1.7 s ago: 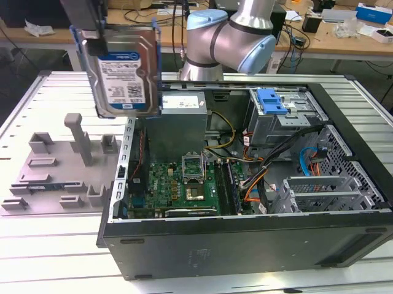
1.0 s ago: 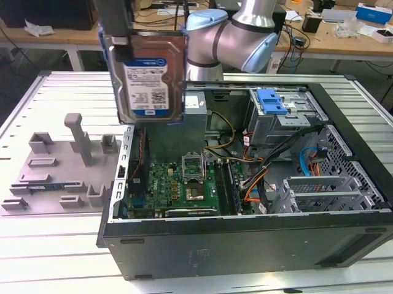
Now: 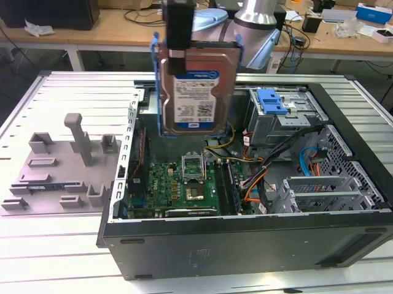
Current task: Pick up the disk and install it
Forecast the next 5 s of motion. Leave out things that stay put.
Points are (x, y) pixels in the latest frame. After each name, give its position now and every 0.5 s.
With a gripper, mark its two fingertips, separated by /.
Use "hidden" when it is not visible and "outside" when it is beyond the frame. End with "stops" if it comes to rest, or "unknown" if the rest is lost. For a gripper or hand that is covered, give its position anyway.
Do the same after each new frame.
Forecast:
hard disk in blue caddy: (196, 89) (219, 95) (243, 102) (272, 110) (281, 113) (284, 114) (284, 114) (284, 114) (283, 114) (284, 114) (287, 116)
gripper: (177, 63)/(178, 73) (202, 69)/(204, 80) (219, 73)/(222, 85) (249, 81)/(254, 93) (264, 86)/(270, 99) stops

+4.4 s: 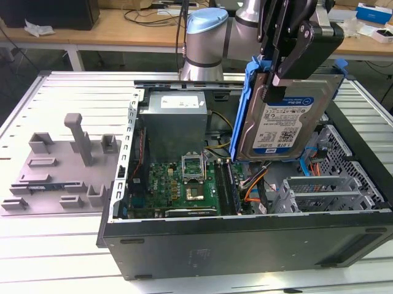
hard disk in blue caddy: (283, 113) (286, 115) (290, 117) (293, 119) (296, 121) (311, 123) (325, 126) (340, 129) (355, 132) (355, 133) (355, 135)
gripper: (264, 86)/(270, 99) (264, 86)/(270, 99) (264, 86)/(270, 99) (266, 88)/(272, 102) (278, 94)/(286, 108) (298, 100)/(306, 115) (312, 102)/(321, 117) (330, 103)/(341, 118) (343, 105)/(354, 120) stops

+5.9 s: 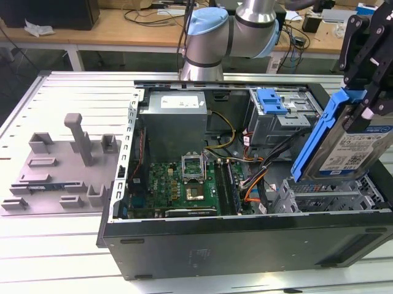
hard disk in blue caddy: (354, 138) (354, 140) (352, 143) (350, 146) (348, 149) (346, 152) (344, 154) (342, 158) (339, 162) (336, 166) (321, 185)
gripper: (342, 112)/(353, 127) (341, 115)/(352, 130) (340, 118)/(351, 133) (339, 120)/(350, 136) (338, 123)/(348, 138) (336, 126)/(346, 141) (333, 131)/(343, 146) (332, 134)/(341, 149) (329, 139)/(339, 155) (326, 145)/(335, 160) (324, 149)/(332, 164)

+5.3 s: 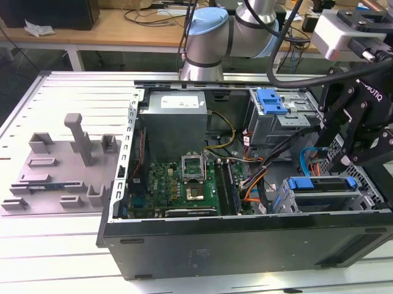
gripper: (323, 148)/(334, 167) (322, 145)/(335, 168) (322, 145)/(335, 168) (322, 145)/(335, 168) (322, 145)/(335, 168) (321, 146)/(336, 166) (325, 141)/(340, 160) (328, 143)/(343, 161) (330, 144)/(348, 160) (326, 138)/(343, 151) (327, 139)/(344, 151)

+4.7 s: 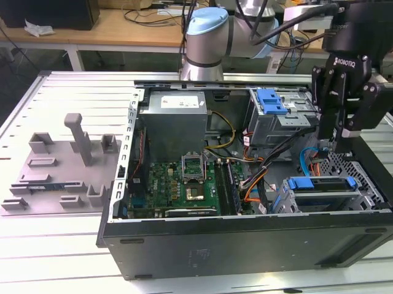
gripper: (325, 138)/(341, 150) (328, 142)/(345, 152) (321, 145)/(335, 155) (318, 138)/(331, 146) (321, 130)/(333, 137) (332, 130)/(345, 138) (328, 128)/(341, 135) (325, 127)/(335, 132) (324, 129)/(333, 134) (324, 130)/(333, 135) (324, 133)/(332, 137)

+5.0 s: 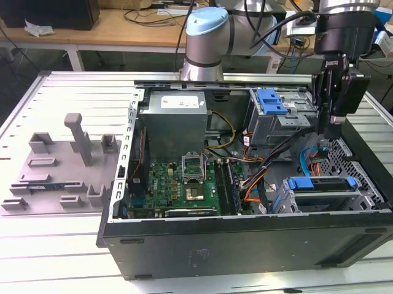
gripper: (324, 133)/(332, 137) (324, 135)/(332, 140) (324, 138)/(333, 142) (324, 140)/(333, 145) (322, 141)/(331, 146) stops

